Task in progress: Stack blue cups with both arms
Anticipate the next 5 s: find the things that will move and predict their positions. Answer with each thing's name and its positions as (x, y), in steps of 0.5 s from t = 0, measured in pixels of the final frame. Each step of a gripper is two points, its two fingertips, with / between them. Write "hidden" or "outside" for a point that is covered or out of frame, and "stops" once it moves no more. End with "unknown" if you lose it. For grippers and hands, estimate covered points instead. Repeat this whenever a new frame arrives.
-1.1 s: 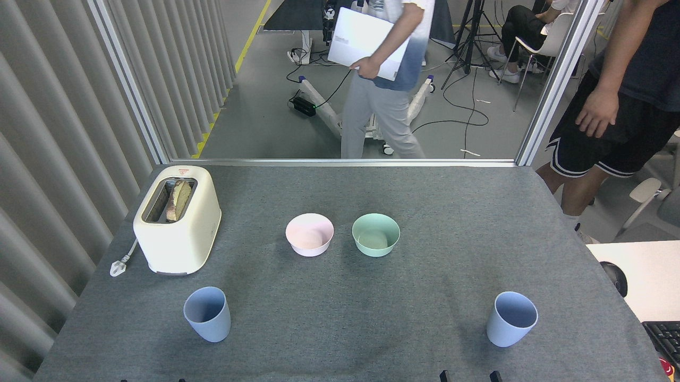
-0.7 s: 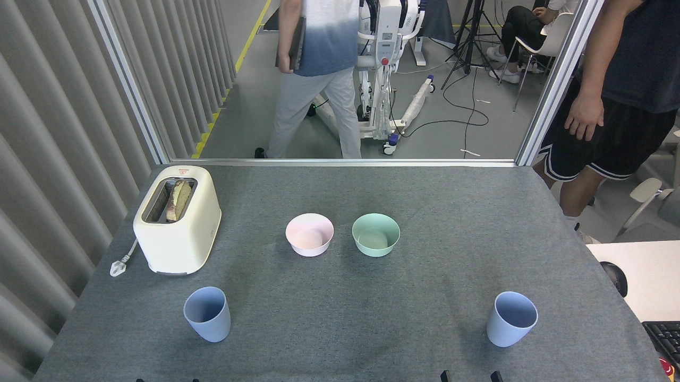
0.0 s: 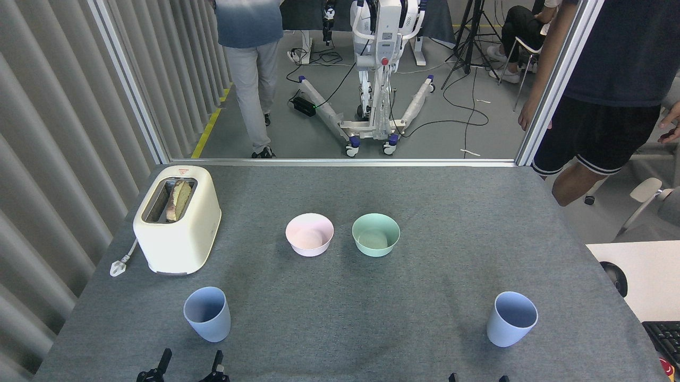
blue cup: (208, 314) (208, 314) (208, 314) (205, 312) (278, 310) (319, 325) (326, 336) stops
robot's left gripper: (167, 348)/(215, 348) (179, 328)/(224, 327) (183, 314)/(227, 314) (194, 308)/(218, 307) (270, 300)/(295, 309) (314, 317)/(339, 330) (304, 319)/(343, 341) (304, 303)/(345, 325) (199, 332)/(248, 337) (134, 373)/(188, 368) (132, 375)/(186, 369)
robot's right gripper: (504, 374)/(457, 372) (503, 375)/(456, 374) (502, 376)/(455, 375) (501, 378)/(454, 377) (500, 378)/(454, 376) (501, 379)/(454, 378) (500, 379)/(453, 377) (500, 379)/(453, 377) (522, 378)/(474, 374) (547, 362)/(499, 357) (535, 338)/(490, 336)

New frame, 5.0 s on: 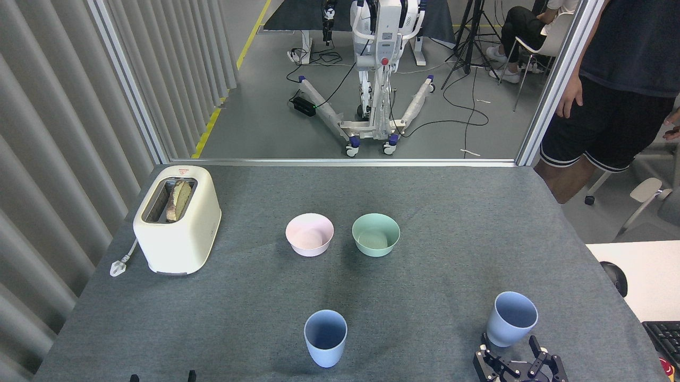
blue cup: (511, 318) (511, 318) (503, 304) (447, 275) (321, 293) (323, 312) (330, 310) (332, 309) (329, 315) (328, 324) (327, 326)
robot's right gripper: (533, 336)/(489, 334) (532, 320)/(489, 318) (519, 320)/(495, 319) (447, 258)/(424, 264) (326, 292)/(303, 308) (333, 305)/(310, 323) (343, 304)/(319, 320) (344, 301)/(318, 319) (353, 304)/(312, 332) (350, 297)/(308, 324) (459, 278)/(416, 282)

